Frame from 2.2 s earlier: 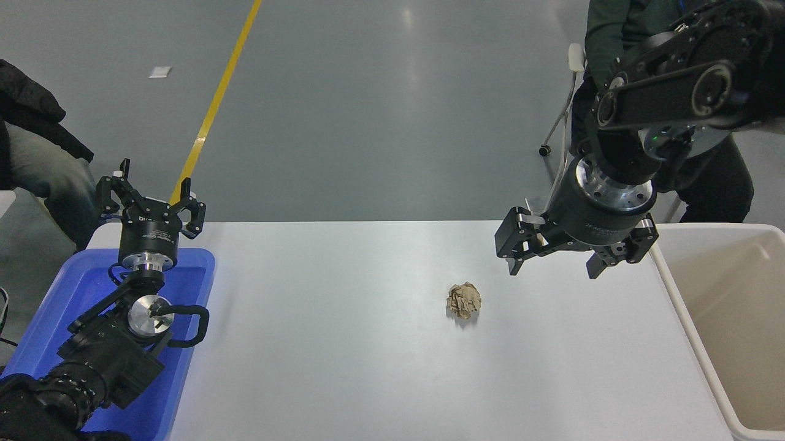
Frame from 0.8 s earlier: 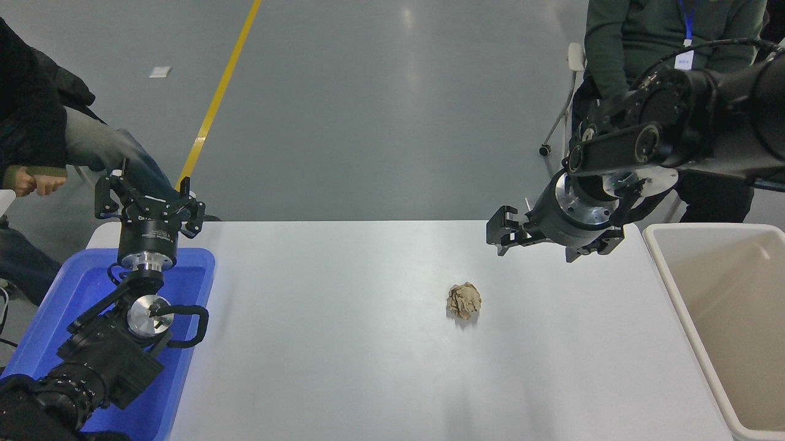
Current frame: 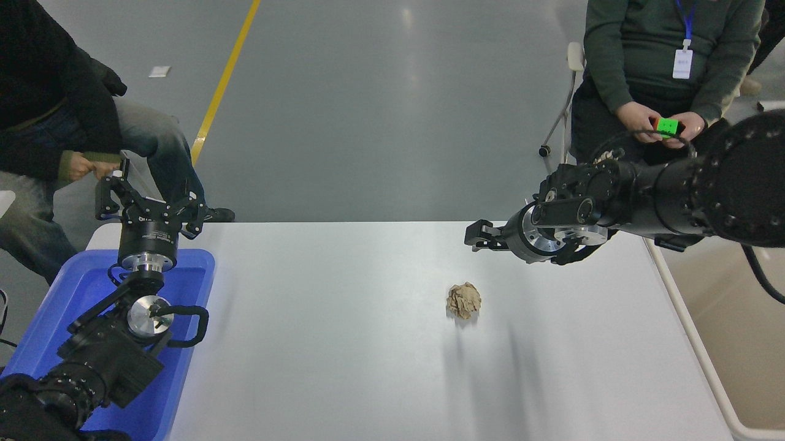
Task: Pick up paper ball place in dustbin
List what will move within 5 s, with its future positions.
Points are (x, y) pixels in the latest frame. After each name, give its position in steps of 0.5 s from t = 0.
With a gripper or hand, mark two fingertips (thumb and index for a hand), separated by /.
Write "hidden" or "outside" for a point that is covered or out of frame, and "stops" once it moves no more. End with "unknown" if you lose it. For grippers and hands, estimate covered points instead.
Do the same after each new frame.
crumpled brown paper ball: (464, 301) (464, 301) (464, 301) (464, 301) (464, 301) (464, 301) (464, 301) (464, 301) (462, 299) (453, 298) (456, 279)
robot's right gripper: (479, 247)/(528, 258) (448, 264)/(493, 277) (446, 285)/(488, 292) (452, 284)/(494, 287) (453, 286)/(495, 289) (457, 298)/(498, 300) (456, 296)/(496, 297) (452, 296)/(490, 297) (457, 297)/(476, 296) (463, 295)/(467, 295) (436, 286)/(441, 285)

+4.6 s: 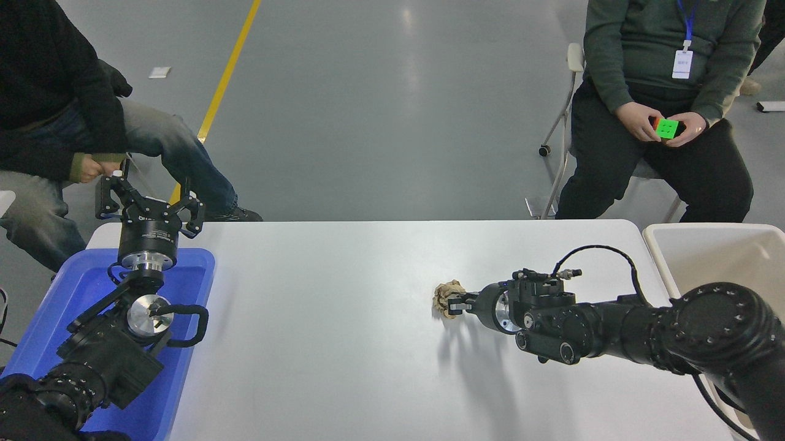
crumpled brown paper ball: (450, 299) (457, 274) (526, 209) (662, 124) (752, 70) hidden (751, 296) (724, 339) hidden hidden hidden
colourful puzzle cube: (666, 127) (666, 127) hidden hidden (671, 168) (662, 185) (657, 189) (658, 187) (659, 179) (641, 194) hidden
left hand of person in green: (660, 116)/(656, 135) (660, 115)/(656, 134) outside outside (675, 155)/(661, 177) (669, 173)/(653, 195) (665, 179)/(648, 198) (666, 177)/(648, 196) (658, 162)/(645, 181) (629, 169)/(613, 186) outside
right hand of person in green: (671, 118)/(672, 140) (671, 117)/(672, 139) outside outside (674, 161)/(673, 181) (662, 184)/(666, 199) (662, 190)/(661, 204) (662, 188)/(660, 203) (662, 180)/(660, 195) (646, 187)/(639, 209) outside
robot's right gripper: (456, 296)/(460, 296) (448, 278)/(454, 277) (533, 209)/(540, 208) (611, 122)/(619, 121) outside outside (755, 318)/(756, 322) (744, 316)/(749, 365) (762, 292)/(764, 341) (717, 233)/(695, 275) (625, 166)/(592, 207)

